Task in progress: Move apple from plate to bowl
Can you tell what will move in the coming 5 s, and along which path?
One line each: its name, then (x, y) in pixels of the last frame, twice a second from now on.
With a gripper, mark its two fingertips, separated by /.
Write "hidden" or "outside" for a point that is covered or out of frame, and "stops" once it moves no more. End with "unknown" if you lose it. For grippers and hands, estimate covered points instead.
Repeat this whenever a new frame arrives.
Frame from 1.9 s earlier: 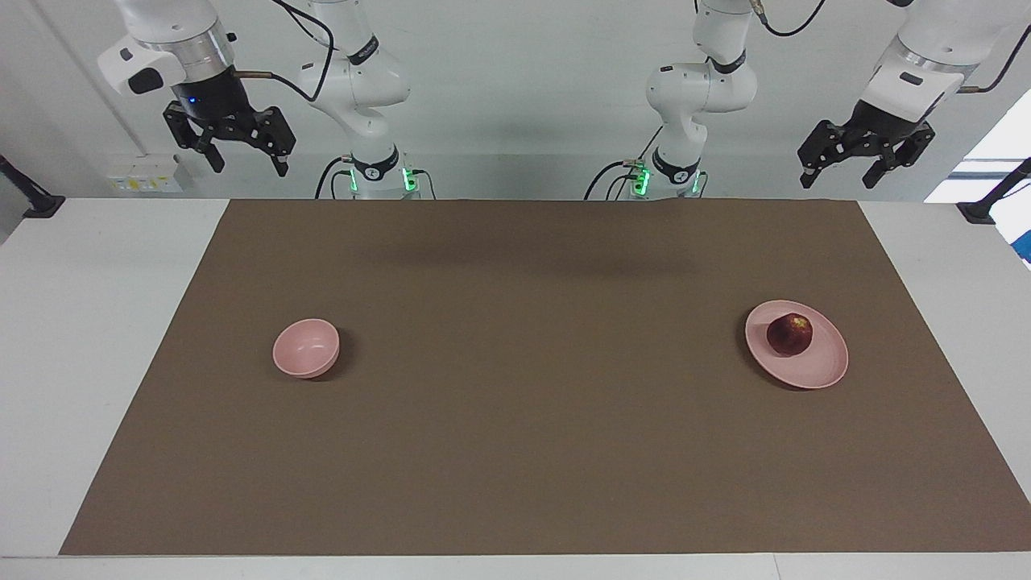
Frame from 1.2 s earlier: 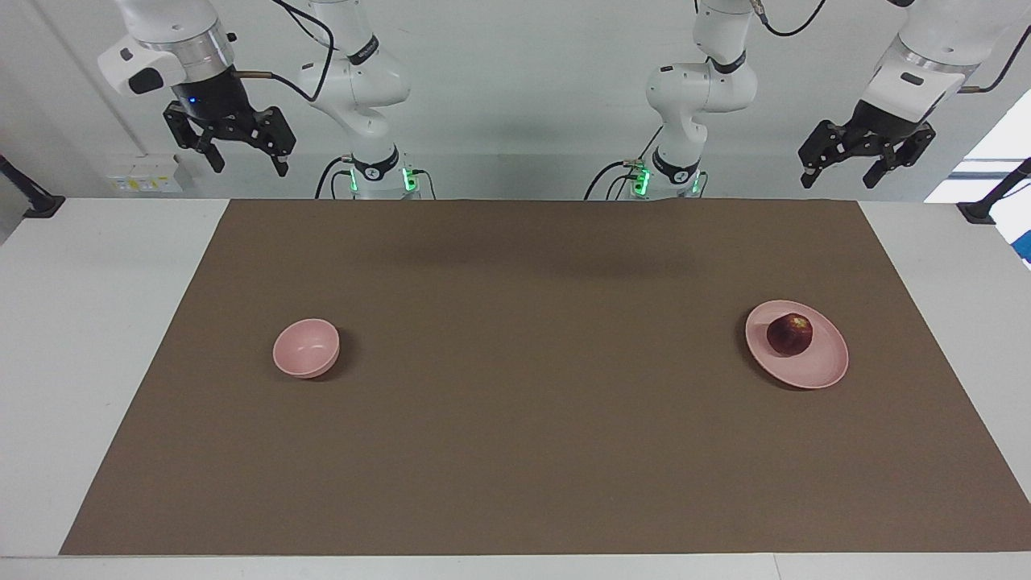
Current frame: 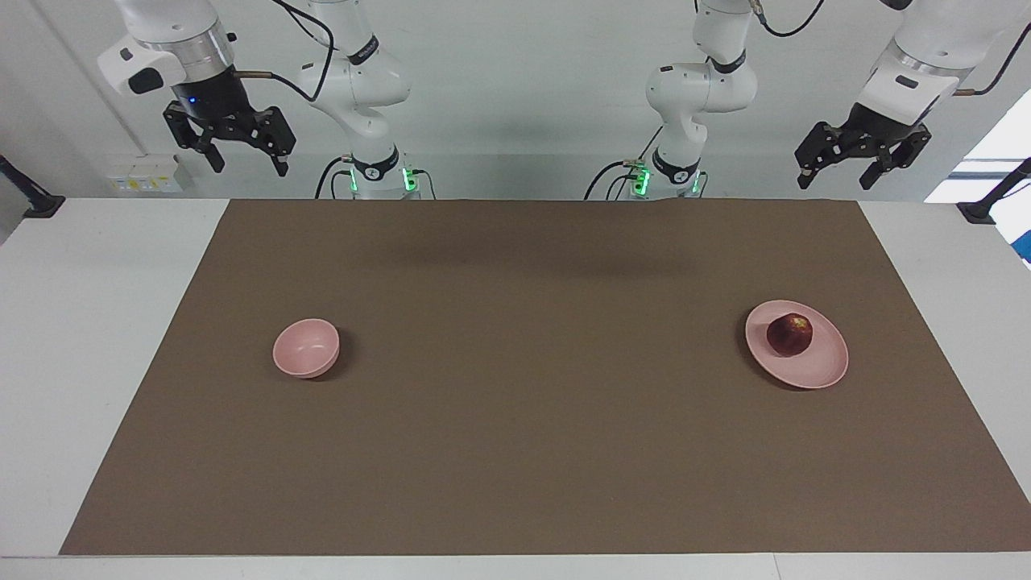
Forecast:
dark red apple: (789, 333) (789, 333) (789, 333) (789, 333) (789, 333) (789, 333) (792, 333) (794, 333) (774, 322) (716, 306) (647, 292)
robot's left gripper: (802, 192)/(859, 191) (785, 234)/(838, 235) (763, 280)/(811, 282) (772, 315)/(816, 316) (771, 320)/(815, 321) (772, 329)/(816, 330) (773, 333)/(816, 333) (777, 335)/(811, 335) (763, 319)/(795, 321) (681, 298)/(708, 308) (599, 265)/(621, 279)
robot's right gripper: (222, 167)/(281, 171) (225, 168)/(285, 171) (224, 167)/(284, 171) (226, 167)/(285, 171) (227, 167)/(287, 170) (228, 167)/(287, 170) (228, 167)/(287, 170) (229, 167)/(288, 170) (230, 166)/(289, 169) (260, 184)/(314, 183) (330, 214)/(372, 219)

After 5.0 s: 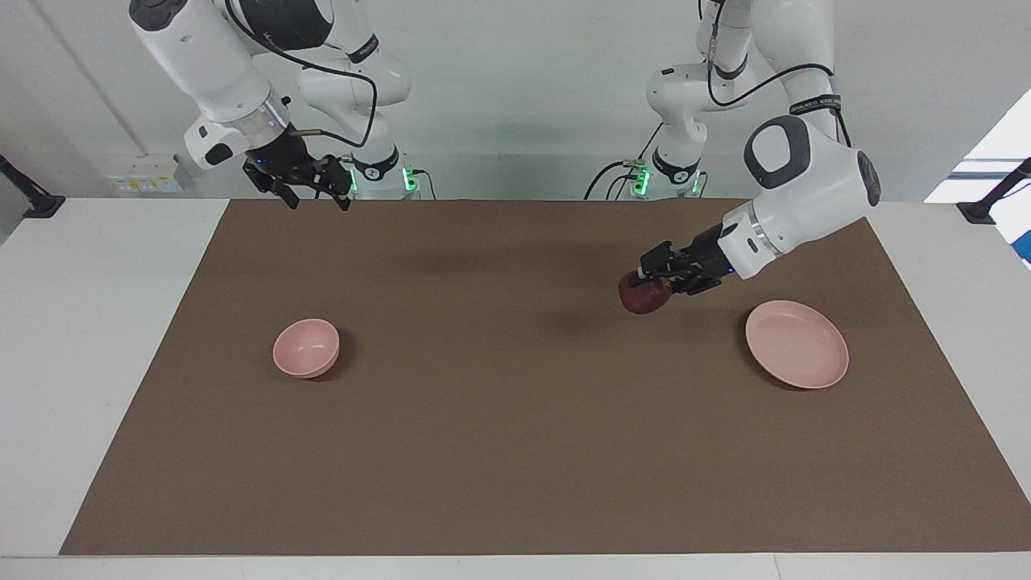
dark red apple: (644, 292) (555, 244) (529, 236) (512, 230) (512, 230) (513, 230) (514, 230) (514, 230) (514, 230) (512, 230) (463, 244)
robot's left gripper: (597, 263)/(619, 277) (540, 229)/(561, 246) (508, 219)/(527, 238) (503, 216)/(520, 235) (503, 216)/(521, 235) (503, 216)/(521, 236) (503, 217)/(521, 236) (503, 217)/(521, 236) (505, 209)/(527, 233) (516, 212)/(545, 237) (589, 250)/(626, 265)
robot's right gripper: (333, 215)/(374, 220) (382, 217)/(403, 236) (414, 207)/(416, 235) (457, 215)/(457, 248) (485, 210)/(489, 242) (499, 212)/(505, 242) (506, 222)/(511, 246) (506, 222)/(511, 246) (506, 222)/(511, 246) (504, 224)/(508, 248) (451, 240)/(458, 262)

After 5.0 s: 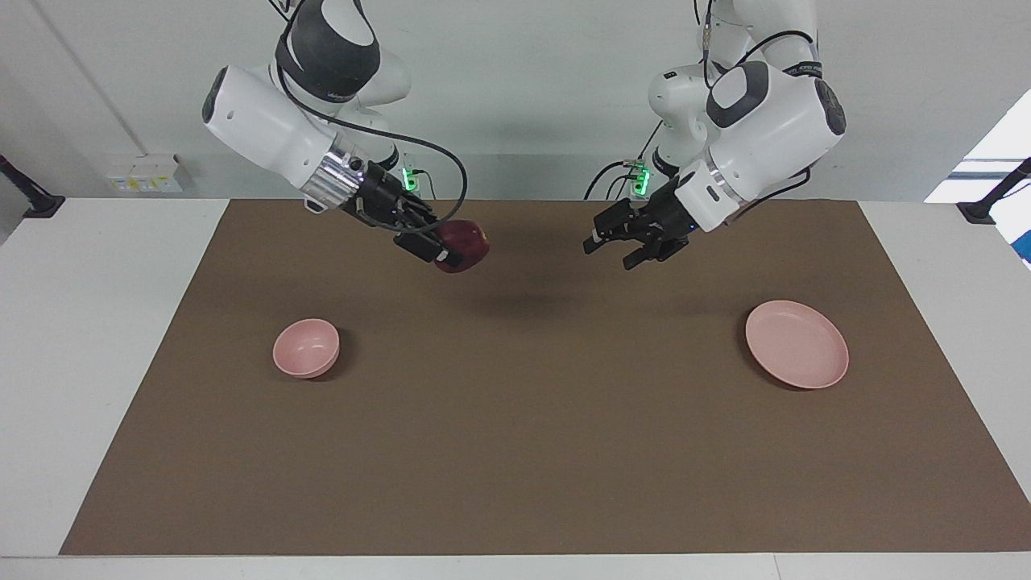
dark red apple: (461, 245) (398, 270) (356, 293) (310, 322) (298, 335) (299, 340) (301, 343) stops
robot's left gripper: (592, 251)/(628, 265) (642, 268)/(688, 275) (675, 274)/(724, 276) (705, 272)/(757, 271) (741, 263)/(797, 264) (759, 253)/(816, 251) (773, 209)/(832, 208) (765, 202)/(824, 201) (785, 202)/(842, 202) (801, 201)/(857, 202) (800, 201)/(857, 203)
robot's right gripper: (449, 241)/(456, 263) (373, 269)/(391, 286) (308, 304)/(341, 314) (280, 326)/(317, 331) (279, 337)/(317, 342) (284, 341)/(320, 346) (285, 342)/(320, 347) (286, 348)/(321, 354) (289, 347)/(324, 352) (285, 344)/(328, 351) (273, 341)/(319, 348)

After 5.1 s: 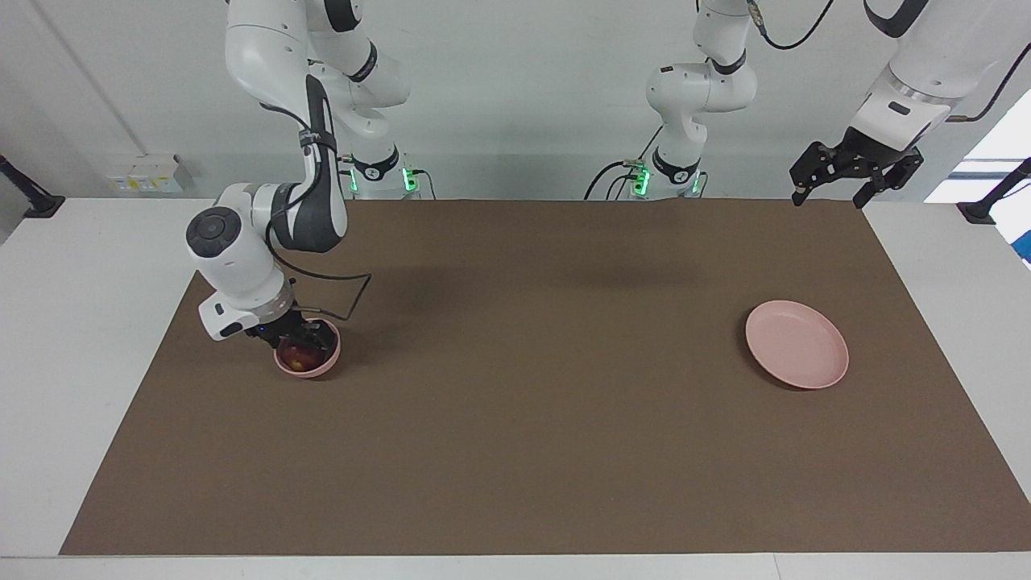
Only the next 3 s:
robot's right gripper: (267, 333)/(313, 340) (235, 266)/(287, 274) (221, 195)/(278, 202) (215, 161)/(276, 165) (218, 165)/(278, 168) (222, 166)/(281, 169) (228, 167)/(288, 168)

